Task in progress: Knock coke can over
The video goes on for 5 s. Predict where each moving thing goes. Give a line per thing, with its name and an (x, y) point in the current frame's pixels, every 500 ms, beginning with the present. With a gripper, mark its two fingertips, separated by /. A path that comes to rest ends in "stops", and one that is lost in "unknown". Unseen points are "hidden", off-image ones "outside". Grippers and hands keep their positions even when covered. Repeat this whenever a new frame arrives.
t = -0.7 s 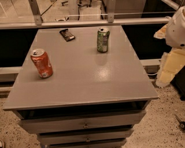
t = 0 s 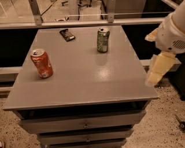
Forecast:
red coke can: (42, 64) (42, 64) (42, 64) (42, 64) (42, 64) (42, 64) (44, 62) (46, 61) (57, 55) (73, 52) (86, 59)
robot gripper: (149, 84)/(146, 38) (124, 83)/(124, 42) (99, 81)/(102, 45) (77, 79)/(83, 47) (61, 77)/(69, 47) (46, 77)/(55, 49) (41, 73)/(49, 50) (41, 67)/(48, 51) (52, 61)/(57, 46) (71, 59)/(71, 42) (86, 67)/(82, 50)

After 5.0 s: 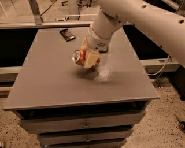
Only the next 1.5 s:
red coke can: (86, 59) (89, 61) (89, 63) (87, 64)
robot gripper: (86, 67)/(82, 50) (90, 70)/(85, 52) (93, 71)/(87, 50) (95, 72)/(88, 46)

